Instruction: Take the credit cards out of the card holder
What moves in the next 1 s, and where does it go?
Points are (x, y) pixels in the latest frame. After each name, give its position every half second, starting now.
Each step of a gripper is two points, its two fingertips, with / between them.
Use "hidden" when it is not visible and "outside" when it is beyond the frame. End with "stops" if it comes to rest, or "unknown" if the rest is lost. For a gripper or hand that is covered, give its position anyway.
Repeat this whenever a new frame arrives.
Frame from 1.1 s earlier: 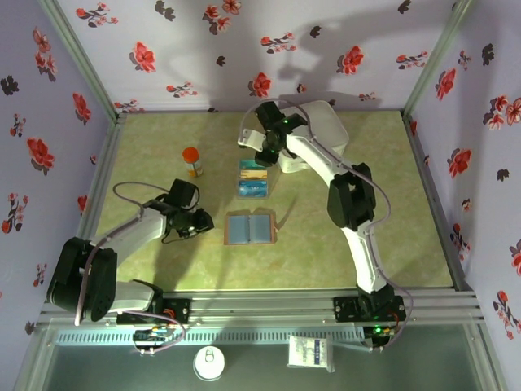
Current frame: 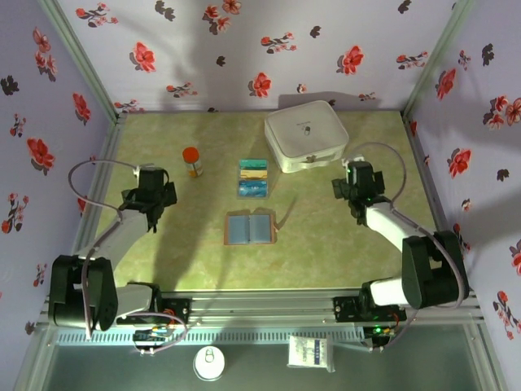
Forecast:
robot's left gripper: (134, 191)/(163, 183) (128, 186)/(156, 178) (139, 181)/(167, 177)
robot's right gripper: (341, 181)/(370, 175) (354, 177)/(384, 179) (346, 183)/(374, 186)

